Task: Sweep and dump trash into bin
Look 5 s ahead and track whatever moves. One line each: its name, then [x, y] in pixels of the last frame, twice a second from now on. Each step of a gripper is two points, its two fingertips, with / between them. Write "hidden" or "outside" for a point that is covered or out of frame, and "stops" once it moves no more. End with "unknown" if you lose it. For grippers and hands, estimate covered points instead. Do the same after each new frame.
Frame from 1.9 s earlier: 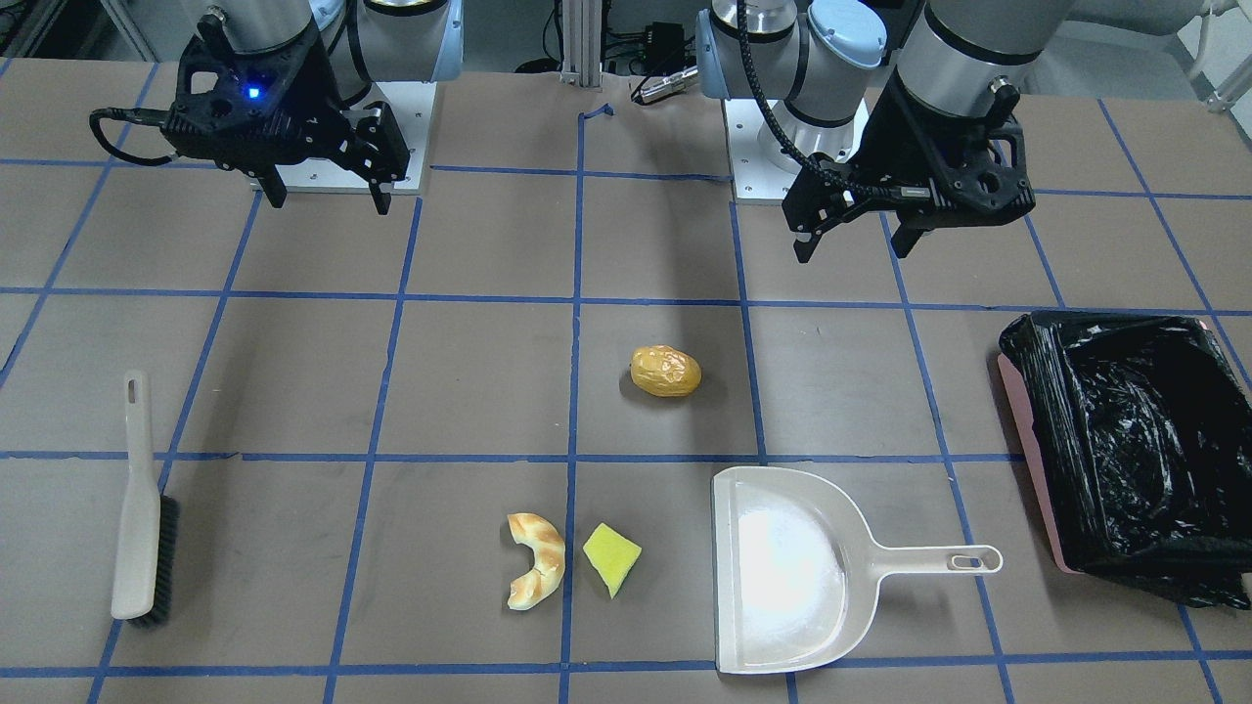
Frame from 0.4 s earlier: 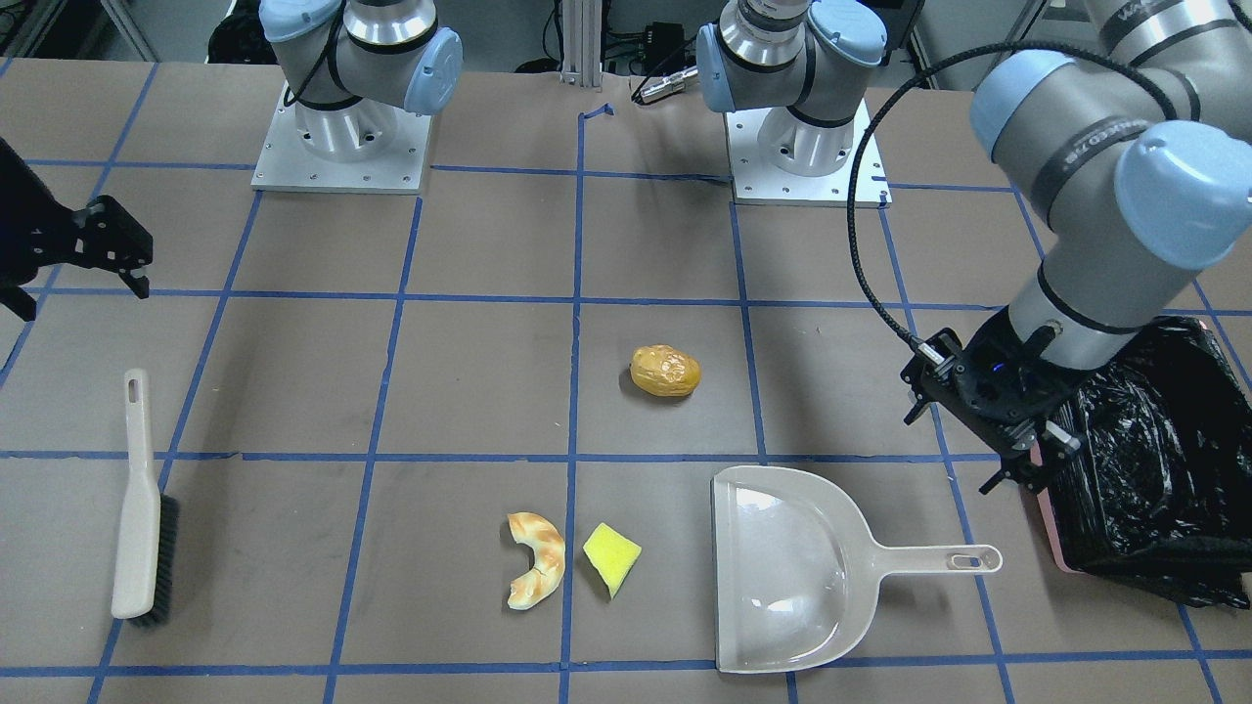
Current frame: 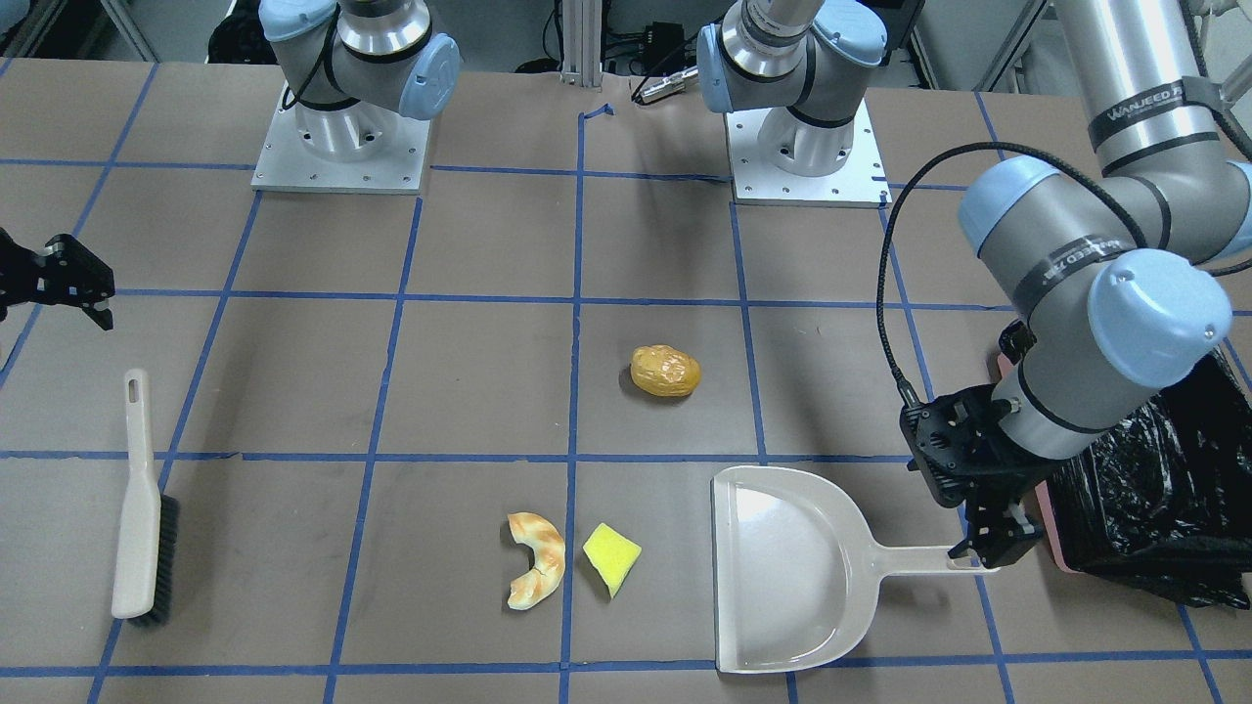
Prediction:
white hand brush: [141, 512] [141, 512] [141, 512] [141, 512] [143, 513] [166, 519] [188, 526] [217, 531] [361, 519] [455, 505] [528, 512]
white dustpan: [814, 567] [814, 567] [814, 567] [814, 567] [813, 567] [805, 568] [798, 568] [789, 569] [772, 567] stops
curved croissant: [536, 559] [536, 559] [536, 559] [536, 559] [536, 559] [536, 559] [536, 559] [536, 559] [536, 559] [541, 560] [595, 566]
yellow sponge piece: [610, 557] [610, 557] [610, 557] [610, 557] [610, 557] [610, 557] [610, 557] [610, 557] [610, 557] [616, 558] [673, 564]
robot's left gripper: [951, 553]/[912, 473] [929, 602]/[906, 521] [902, 601]/[882, 522] [893, 587]/[874, 511] [889, 586]/[871, 514] [882, 579]/[870, 533] [871, 561]/[869, 554] [846, 565]/[844, 558] [827, 562]/[826, 555] stops
robot's right gripper: [107, 326]/[3, 353] [122, 376]/[28, 406] [145, 407]/[61, 437] [175, 405]/[99, 433] [179, 411]/[122, 433] [163, 419]/[137, 429] [151, 422]/[128, 429] [237, 438]/[214, 442] [389, 429]/[366, 431] [473, 416]/[452, 417] [530, 427]/[510, 426]

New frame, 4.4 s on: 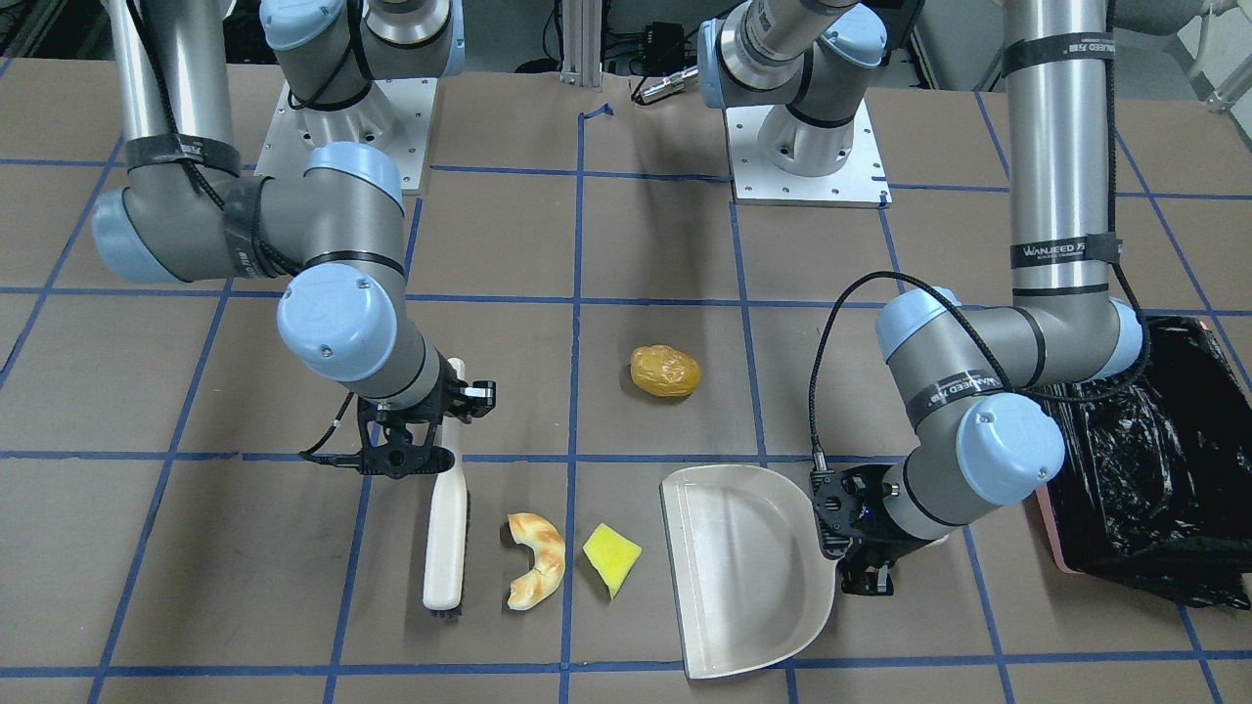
white hand brush: [448, 505] [520, 512] [593, 519] [665, 526] [692, 525] [663, 502] [593, 462] [527, 424] [554, 406] [581, 388] [616, 385]
white dustpan: [769, 567] [769, 567] [769, 567] [769, 567] [770, 567] [787, 549] [817, 516] [844, 483] [827, 437] [810, 391] [803, 371]
curved croissant: [536, 559] [590, 565] [643, 571] [697, 577] [724, 580] [753, 564] [785, 532] [815, 500] [794, 454] [774, 408] [765, 389]
yellow sponge piece: [610, 557] [667, 563] [724, 569] [781, 575] [787, 574] [806, 556] [837, 525] [866, 493] [845, 448] [825, 403] [816, 385]
robot's left gripper: [824, 560]/[823, 553] [824, 560]/[823, 553] [824, 560]/[822, 553] [824, 560]/[823, 553] [826, 559]/[824, 552] [841, 560]/[839, 553] [892, 550]/[889, 543] [904, 480]/[902, 473] [877, 404]/[876, 399] [857, 379]/[857, 373] [855, 378]/[854, 372]
robot's right gripper: [467, 416]/[446, 417] [523, 426]/[503, 425] [608, 434]/[587, 431] [694, 438]/[674, 435] [741, 436]/[721, 432] [703, 435]/[681, 431] [597, 395]/[574, 392] [563, 333]/[542, 330] [575, 303]/[555, 301] [606, 299]/[587, 296] [631, 313]/[613, 310]

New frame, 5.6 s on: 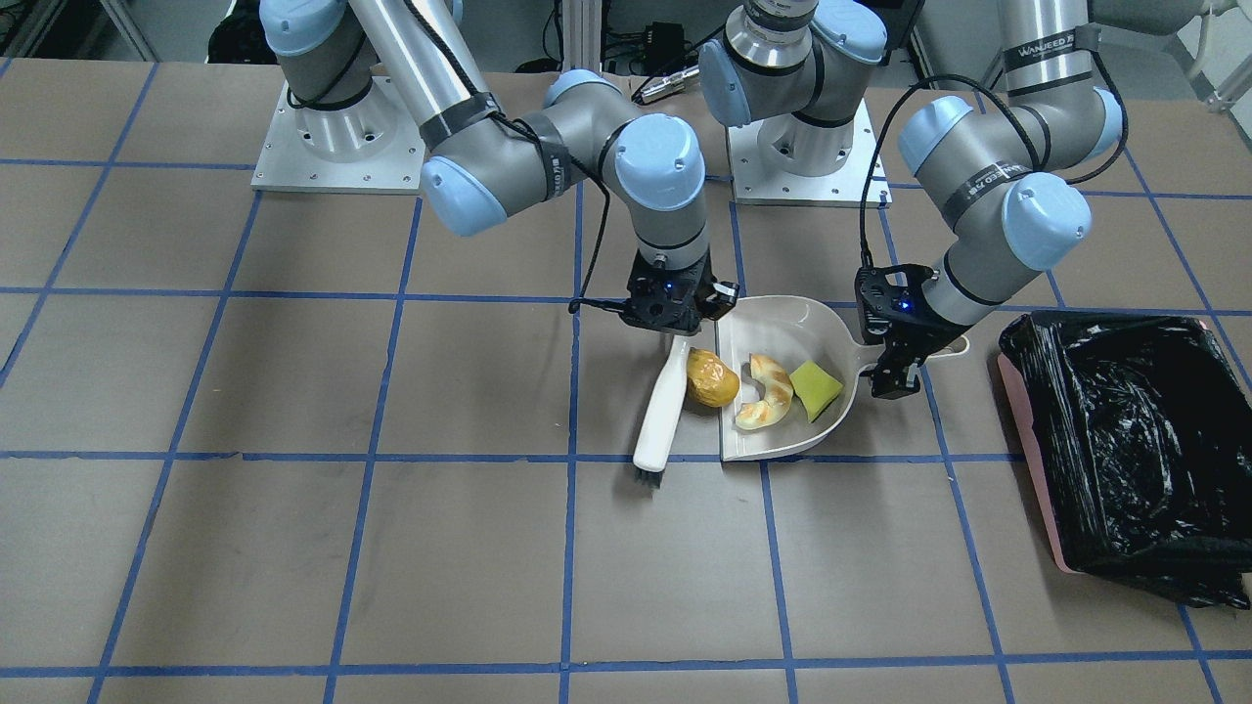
white hand brush: [665, 397] [670, 399] [674, 402] [676, 412] [674, 430] [672, 448] [674, 465] [685, 469] [705, 450] [725, 431] [744, 409]
white dustpan: [804, 374] [815, 380] stops
golden oval bread roll: [710, 379] [712, 397] [715, 414] [718, 424] [721, 427] [724, 430] [726, 432] [730, 430] [744, 425] [757, 419] [775, 418]
curved croissant: [767, 393] [782, 399] [798, 404] [803, 406] [798, 405] [793, 404] [790, 403] [791, 403] stops
yellow sponge piece: [816, 389] [830, 390] [844, 391] [848, 391] [843, 392] [838, 393] stops
robot's left gripper: [855, 380]/[854, 374] [855, 380]/[854, 374] [866, 384]/[865, 378] [894, 391]/[892, 385] [887, 388]/[885, 383] [873, 388]/[871, 382] stops
robot's right gripper: [695, 325]/[677, 322] [754, 339]/[736, 334] [733, 327]/[714, 322] [709, 324]/[689, 319] [693, 334]/[673, 332] [669, 358]/[649, 358] [661, 392]/[641, 395] [660, 399]/[641, 402] [678, 385]/[659, 386] [708, 364]/[689, 365] [740, 336]/[721, 336]

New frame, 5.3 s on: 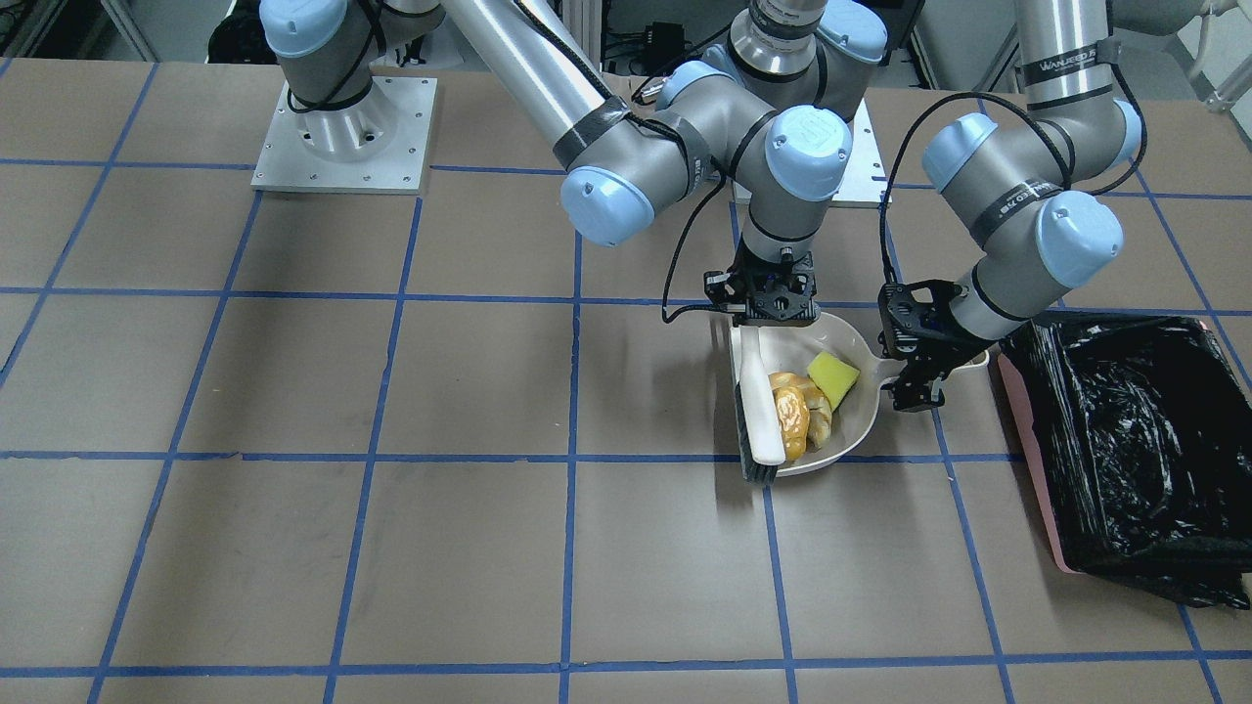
white hand brush: [755, 395] [737, 399] [718, 404] [614, 420] [486, 440] [365, 461] [263, 474] [174, 484] [162, 497] [151, 510] [143, 519]
white dustpan: [822, 387] [815, 390] [809, 392] [892, 399] [1002, 403] [1133, 381] [1198, 337] [1235, 288] [1211, 333] [1186, 379] [1135, 428]
golden oval bread roll: [788, 420] [783, 425] [778, 429] [869, 437] [994, 442] [1159, 425] [1187, 431] [1162, 446] hidden hidden hidden
curved croissant: [806, 407] [800, 407] [794, 407] [875, 407] [986, 404] [1131, 383] [1188, 376] [1209, 374] hidden hidden hidden
yellow sponge piece: [831, 377] [825, 377] [819, 377] [895, 373] [999, 365] [1134, 340] [1202, 328] [1242, 323] hidden hidden hidden
robot's left gripper: [872, 392]/[871, 387] [870, 394]/[869, 388] [862, 397]/[860, 392] [894, 405]/[892, 399] [1059, 382]/[1055, 375] [1190, 346]/[1184, 340] outside outside outside outside [1232, 419]/[1227, 411]
robot's right gripper: [754, 323]/[736, 322] [762, 316]/[744, 316] [722, 318]/[703, 318] [625, 338]/[603, 338] [507, 337]/[484, 336] [391, 366]/[368, 366] [299, 389]/[277, 389] [213, 392]/[190, 392] [178, 415]/[156, 416] [178, 429]/[157, 430] [181, 431]/[160, 432]

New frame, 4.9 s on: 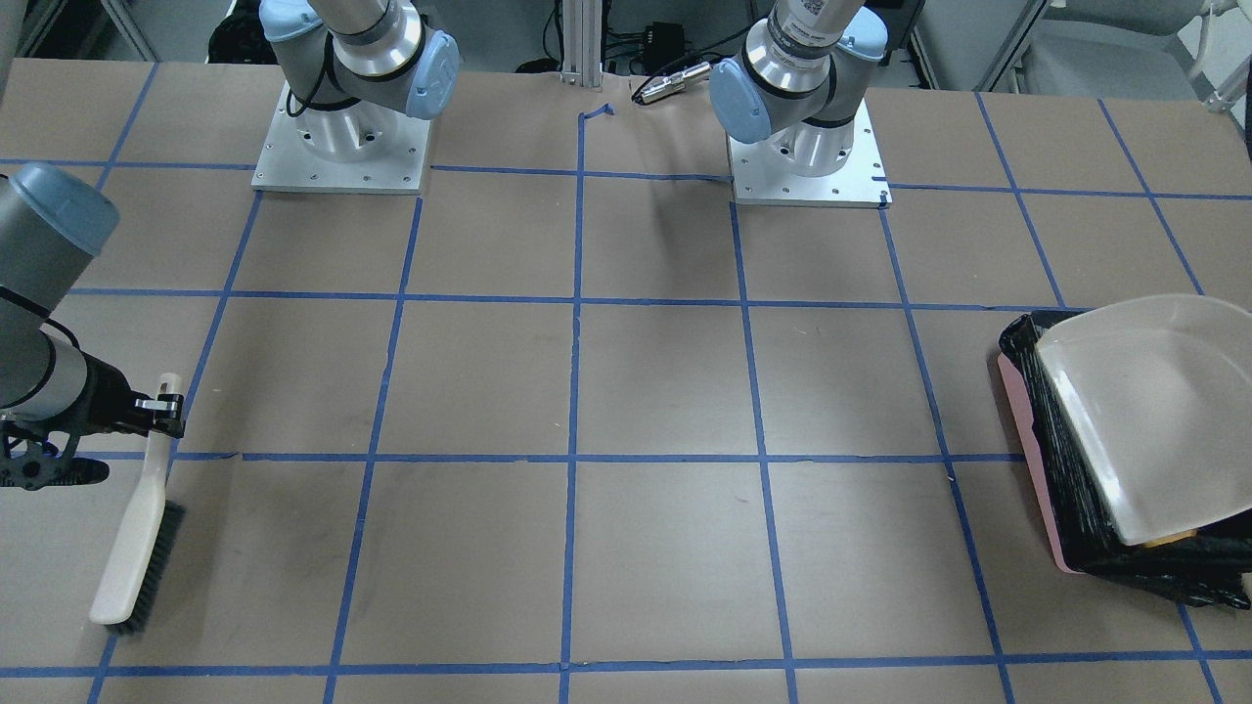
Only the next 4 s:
white dustpan: [1168, 413] [1046, 468] [924, 524] [828, 567] [820, 565] [812, 564] stops
robot's left gripper: outside [1086, 491]/[1082, 483] [947, 558]/[945, 549] [887, 578]/[886, 571] [873, 573]/[872, 563] [898, 589]/[885, 536] [951, 546]/[897, 468] [984, 424]/[896, 371] [934, 324]/[835, 301]
robot's right gripper: [180, 431]/[158, 431] [184, 432]/[161, 433] [188, 430]/[134, 430] [165, 367]/[80, 364] [202, 300]/[115, 293] [324, 282]/[235, 275] [358, 279]/[266, 274] [357, 278]/[265, 272] [349, 264]/[255, 259]

